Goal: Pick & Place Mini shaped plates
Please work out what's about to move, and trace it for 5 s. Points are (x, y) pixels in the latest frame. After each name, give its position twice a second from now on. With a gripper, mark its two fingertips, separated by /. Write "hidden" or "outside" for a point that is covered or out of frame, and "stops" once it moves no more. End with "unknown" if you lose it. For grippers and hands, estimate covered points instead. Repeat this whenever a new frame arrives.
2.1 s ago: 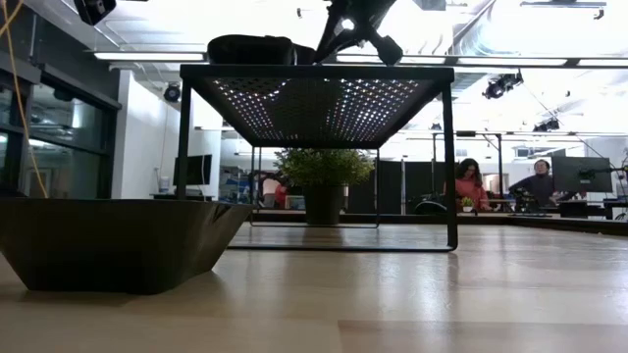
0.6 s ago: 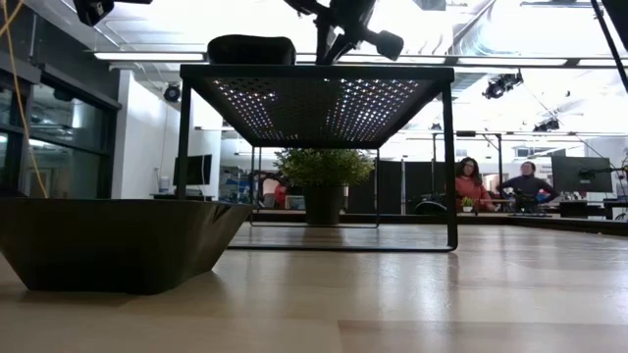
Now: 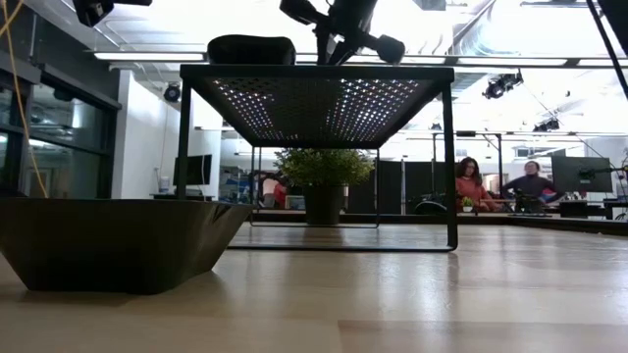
robot's left gripper: (152, 1)/outside (151, 4)/outside (151, 4)/outside (151, 4)/outside (147, 3)/outside (124, 1)/outside (52, 26)/outside outside outside outside outside
robot's right gripper: (319, 85)/(319, 85) (319, 89)/(319, 89) (316, 88)/(322, 91) (310, 78)/(318, 82) (327, 35)/(334, 40) outside outside outside outside/(490, 0) stops

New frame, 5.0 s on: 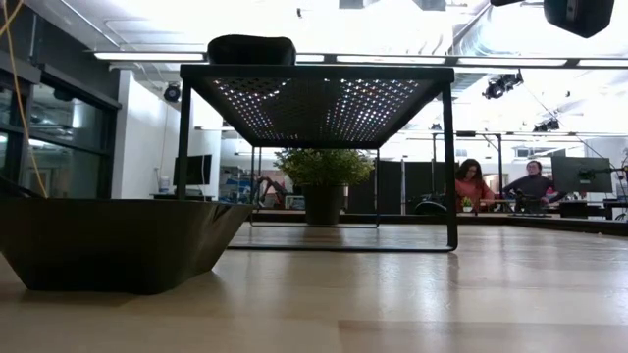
black rounded square plate: hidden hidden hidden hidden (18, 39) (35, 11) hidden (242, 27) (254, 44) (250, 33) (249, 45)
robot's left gripper: outside outside outside outside outside outside outside (213, 34)/(213, 34) (227, 52)/(227, 52) (219, 48)/(219, 48) (217, 50)/(218, 49)

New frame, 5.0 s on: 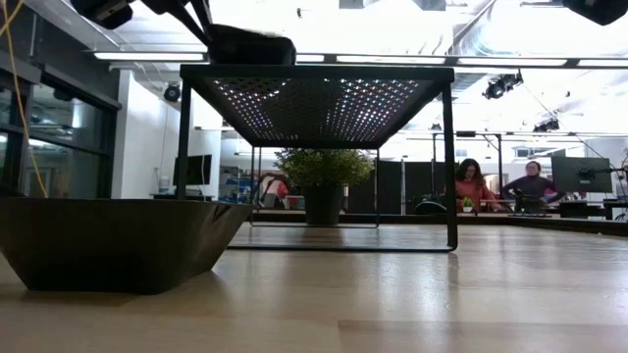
robot's left gripper: (217, 50)/(218, 49) (216, 54)/(229, 45) (237, 51)/(252, 39) (230, 55)/(246, 44) (215, 37)/(229, 25) outside (95, 45)/(119, 26) (47, 166)/(76, 155) (71, 204)/(100, 195) (76, 223)/(106, 215) (86, 224)/(113, 217)

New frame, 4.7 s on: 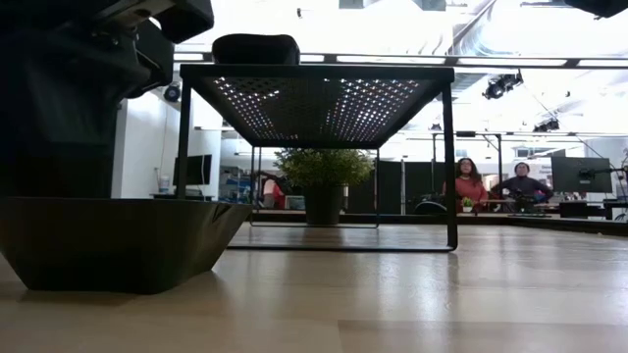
black hexagonal plate: (113, 244) (113, 244) (113, 244) (98, 247) (82, 220) (71, 192) hidden hidden hidden hidden hidden
robot's left gripper: (77, 224)/(105, 217) (87, 225)/(113, 218) (83, 226)/(109, 219) (91, 223)/(92, 223) (86, 224)/(86, 224) (81, 139)/(81, 139) (64, 49)/(64, 49) outside outside outside outside

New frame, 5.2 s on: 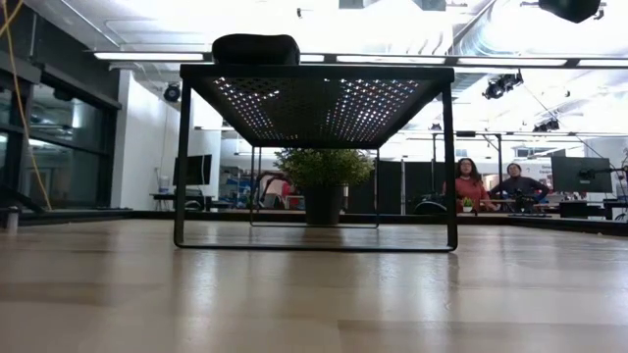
black hexagonal plate: hidden (237, 2) (266, 23) (278, 59) hidden hidden hidden hidden hidden hidden hidden
robot's left gripper: outside outside (249, 26)/(249, 26) (268, 67)/(268, 67) (274, 75)/(274, 75) (275, 85)/(275, 85) (276, 94)/(276, 94) (274, 95)/(278, 93) (273, 96)/(281, 90) (269, 95)/(277, 89) (265, 38)/(270, 31)

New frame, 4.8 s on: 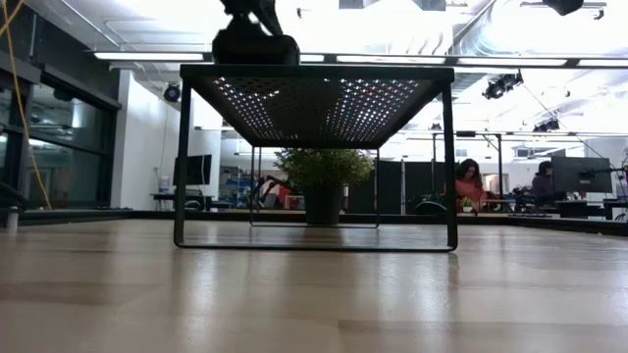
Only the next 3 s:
robot's left gripper: (277, 58)/(283, 51) (232, 31)/(235, 24) (178, 50)/(176, 38) (176, 93)/(174, 82) (175, 99)/(174, 89) (175, 102)/(174, 91) (175, 106)/(173, 95)
robot's right gripper: outside outside (489, 8)/(491, 17) (482, 4)/(480, 14) (477, 16)/(475, 25) (497, 24)/(494, 32) (488, 51)/(487, 57)

